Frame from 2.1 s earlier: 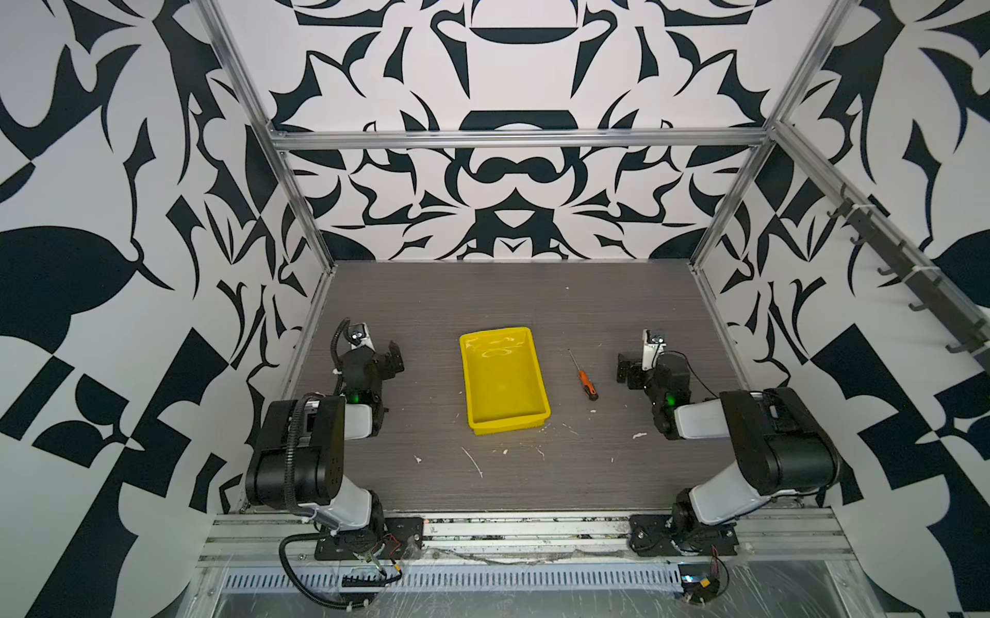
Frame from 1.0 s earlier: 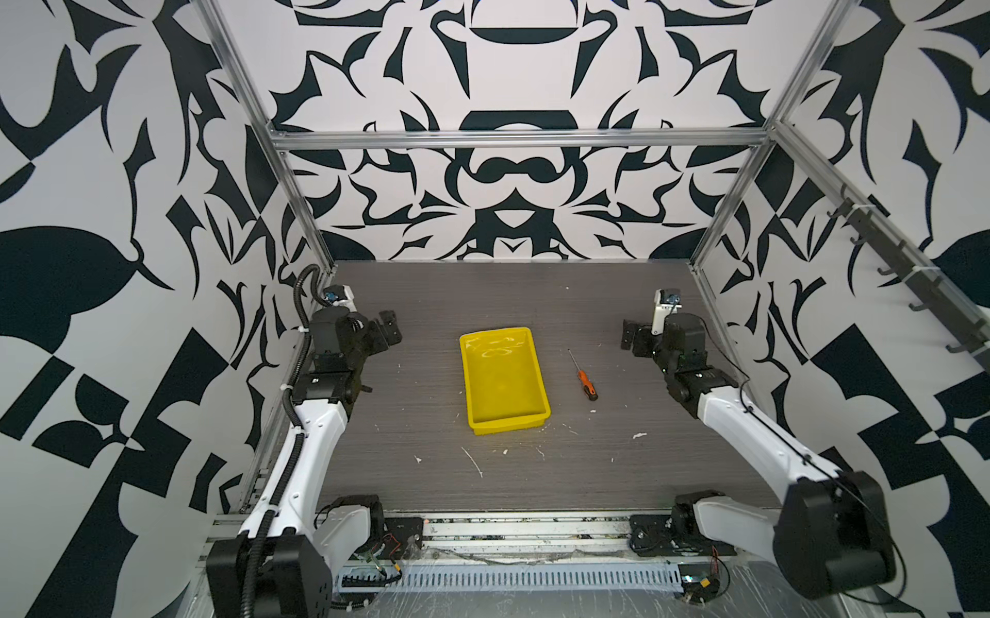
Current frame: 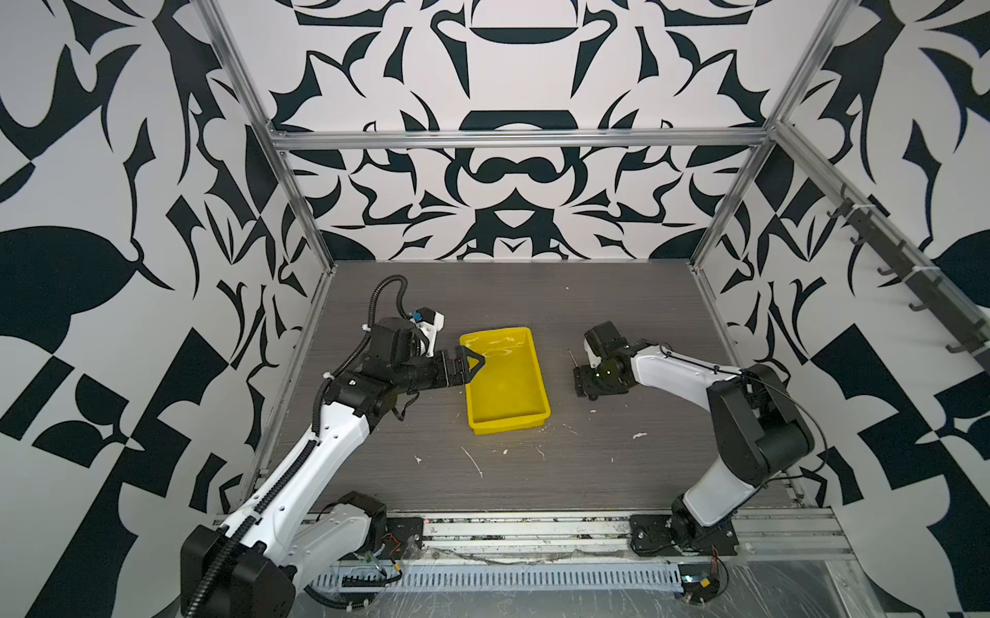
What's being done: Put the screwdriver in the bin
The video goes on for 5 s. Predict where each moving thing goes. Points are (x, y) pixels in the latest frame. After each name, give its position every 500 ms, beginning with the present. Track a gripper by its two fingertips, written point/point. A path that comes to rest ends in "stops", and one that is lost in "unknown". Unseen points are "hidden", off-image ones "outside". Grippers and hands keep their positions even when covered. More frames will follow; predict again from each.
orange-handled screwdriver: (585, 380) (583, 371) (577, 341) (544, 348) (501, 374) (498, 390) stops
left gripper: (483, 360)/(464, 349) (480, 360)/(461, 350) (476, 359)/(457, 349) (473, 362)/(454, 353) (469, 367)/(449, 360) (467, 373)/(447, 365) (465, 374)/(446, 367) (459, 371)/(442, 366) (406, 353)/(389, 355) (383, 354)/(366, 358) (387, 350)/(370, 354)
right gripper: (577, 389)/(591, 379) (582, 383)/(588, 377) (576, 353)/(583, 348) (542, 357)/(549, 352) (501, 382)/(508, 375) (498, 397)/(506, 391) (496, 400)/(505, 393) (490, 370)/(503, 359) (594, 335)/(612, 333) (630, 363)/(647, 365) (629, 356)/(646, 359)

